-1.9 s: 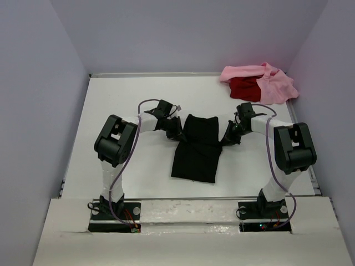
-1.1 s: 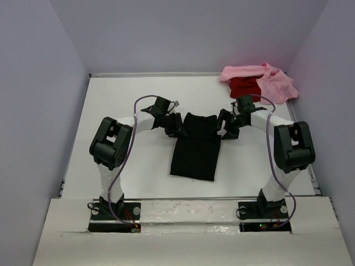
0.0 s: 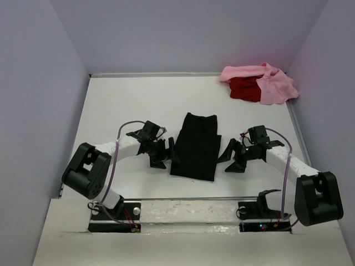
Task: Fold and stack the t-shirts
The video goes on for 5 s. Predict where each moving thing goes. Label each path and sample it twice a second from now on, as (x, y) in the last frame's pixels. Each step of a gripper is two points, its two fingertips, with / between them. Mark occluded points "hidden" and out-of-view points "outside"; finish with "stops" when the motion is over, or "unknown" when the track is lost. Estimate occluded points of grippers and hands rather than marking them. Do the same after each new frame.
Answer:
robot's left gripper: (166, 166)/(180, 161) (170, 172)/(184, 166) (171, 171)/(184, 166) (175, 171)/(177, 170) (176, 170)/(177, 170) (176, 171)/(177, 170) (174, 164)/(176, 164) (167, 173)/(180, 168) (169, 184)/(180, 177) (177, 180)/(184, 175) (180, 178)/(180, 178)
robot's right gripper: (216, 162)/(224, 170) (210, 174)/(217, 182) (205, 169)/(211, 175) (206, 169)/(212, 174) (205, 174)/(210, 178) (209, 177)/(209, 177) (210, 171)/(210, 171) (209, 169)/(209, 169) (210, 173)/(210, 173) stops

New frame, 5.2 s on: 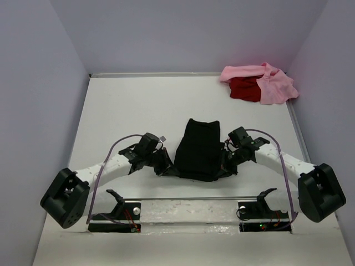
black t-shirt: (200, 152) (201, 145) (204, 138) (204, 140) (204, 142) (208, 136) (210, 130) (206, 121) (186, 112) (179, 120) (185, 131)
robot's left gripper: (179, 174)/(179, 174) (184, 161)/(184, 161) (176, 142)/(176, 142) (174, 142)/(174, 142) (173, 150)/(173, 150) (178, 135)/(178, 135) (185, 123)/(185, 123) (181, 121)/(181, 121) (160, 117)/(160, 117) (153, 134)/(153, 134) (167, 153)/(167, 153)
robot's right gripper: (213, 178)/(213, 178) (211, 163)/(211, 163) (215, 153)/(215, 153) (217, 161)/(217, 161) (214, 165)/(214, 165) (216, 153)/(216, 153) (219, 146)/(219, 146) (212, 141)/(212, 141) (193, 125)/(193, 125) (190, 149)/(190, 149) (203, 160)/(203, 160)

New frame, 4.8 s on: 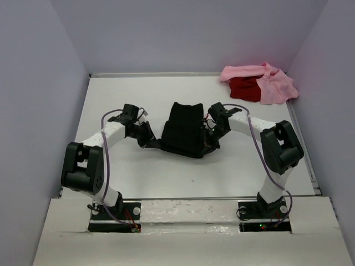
black t-shirt: (184, 131) (187, 132) (190, 126) (191, 115) (191, 116) (191, 116) (191, 116) (191, 116) (190, 116) (191, 123) (195, 150)
robot's left gripper: (160, 146)/(160, 146) (167, 147)/(167, 147) (168, 137)/(168, 137) (178, 104)/(184, 100) (174, 115)/(187, 108) (167, 109)/(181, 102) (169, 106)/(182, 98) (176, 112)/(181, 109) (182, 113)/(182, 113) (183, 120)/(183, 120) (181, 157)/(181, 157)
robot's right gripper: (199, 156)/(199, 156) (205, 155)/(205, 155) (206, 137)/(206, 137) (202, 115)/(208, 116) (201, 102)/(216, 106) (200, 99)/(212, 103) (193, 117)/(203, 123) (192, 114)/(198, 118) (194, 116)/(195, 117) (197, 124)/(197, 124) (205, 159)/(206, 159)

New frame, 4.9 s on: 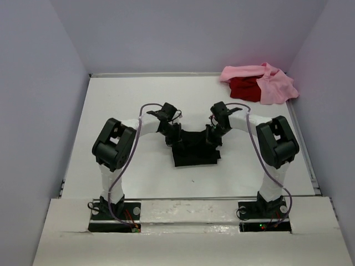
black t-shirt: (195, 148) (196, 157) (196, 164) (196, 164) (196, 164) (196, 164) (196, 165) (195, 163) (194, 158) (192, 149) (191, 144)
robot's left gripper: (184, 149)/(184, 149) (173, 165)/(173, 165) (180, 147)/(180, 147) (188, 158)/(188, 158) (199, 167)/(199, 167) (200, 170)/(200, 170) (201, 171)/(201, 171) (200, 171)/(200, 171) (201, 170)/(201, 170) (204, 174)/(204, 174) (205, 146)/(205, 146)
robot's right gripper: (203, 152)/(204, 152) (213, 168)/(214, 168) (211, 164)/(212, 164) (206, 163)/(206, 163) (201, 157)/(201, 157) (200, 157)/(201, 157) (196, 161)/(196, 161) (193, 162)/(193, 162) (193, 153)/(193, 153) (191, 142)/(191, 142) (192, 136)/(193, 136)

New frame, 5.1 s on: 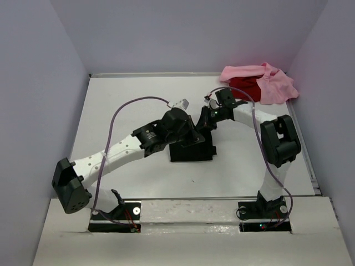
robot's left gripper: (204, 139)/(204, 139) (188, 141)/(191, 140) (177, 121)/(192, 118) (180, 117)/(194, 117) (176, 117)/(190, 121) (181, 122)/(194, 128) (183, 127)/(194, 132) (183, 126)/(193, 130) (186, 127)/(186, 127) (183, 122)/(192, 124) (189, 114)/(203, 114)
robot's right gripper: (193, 131)/(194, 131) (195, 128)/(201, 130) (201, 142)/(201, 142) (200, 149)/(200, 149) (200, 151)/(200, 151) (200, 151)/(200, 151) (200, 152)/(200, 152) (201, 153)/(201, 153) stops

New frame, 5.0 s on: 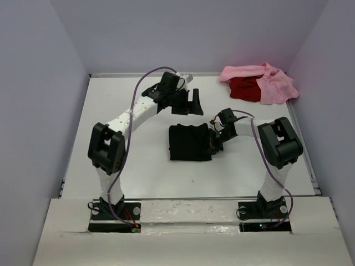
robot's left gripper: (189, 114)/(203, 114) (188, 140)/(188, 140) (190, 148)/(190, 148) (193, 152)/(193, 152) (193, 152)/(193, 152) (193, 152)/(193, 152) (192, 152)/(192, 152) (195, 144)/(195, 144) (193, 129)/(193, 129) (190, 134)/(190, 134) (188, 135)/(188, 135)
robot's right gripper: (201, 155)/(201, 155) (201, 153)/(201, 153) (201, 153)/(201, 153) (193, 121)/(193, 121) (194, 133)/(194, 133) (214, 137)/(214, 137) (214, 123)/(214, 123) (211, 120)/(217, 123) (213, 139)/(218, 143) stops

